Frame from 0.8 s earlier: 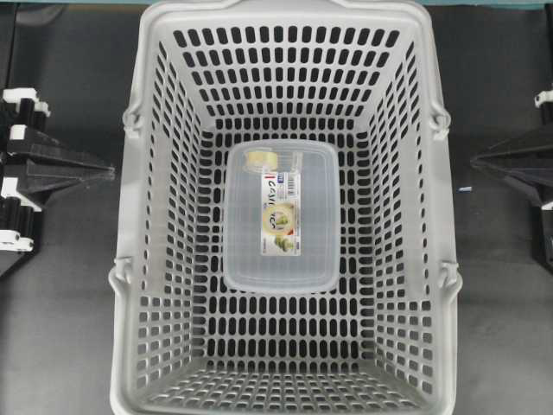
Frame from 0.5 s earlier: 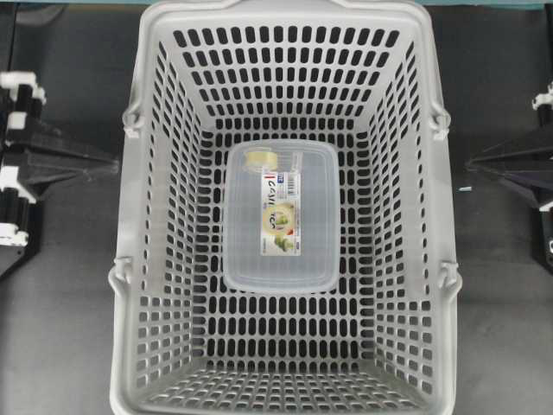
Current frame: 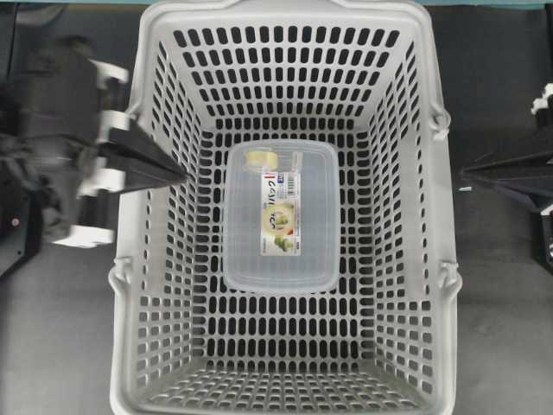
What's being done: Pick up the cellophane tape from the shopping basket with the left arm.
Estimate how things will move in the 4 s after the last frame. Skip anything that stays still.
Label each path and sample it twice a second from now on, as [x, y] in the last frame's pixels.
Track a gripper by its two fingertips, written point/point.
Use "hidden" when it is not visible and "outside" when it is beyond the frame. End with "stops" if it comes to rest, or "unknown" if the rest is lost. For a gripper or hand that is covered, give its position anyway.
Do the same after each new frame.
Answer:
yellowish cellophane tape roll: [278, 220] [278, 220] [278, 220] [278, 220] [278, 220] [286, 221] [293, 215] stops
robot's left gripper: [187, 171]/[186, 178] [250, 161]/[245, 206] [280, 173]/[272, 236] [287, 187]/[279, 246] [282, 193]/[274, 249] [287, 205]/[281, 241] [299, 188]/[291, 232] stops
robot's right gripper: [481, 187]/[479, 173] [483, 218]/[477, 144] [487, 220]/[480, 145] [488, 221]/[480, 147] [488, 221]/[480, 147] [489, 221]/[481, 147] [493, 221]/[485, 145] stops

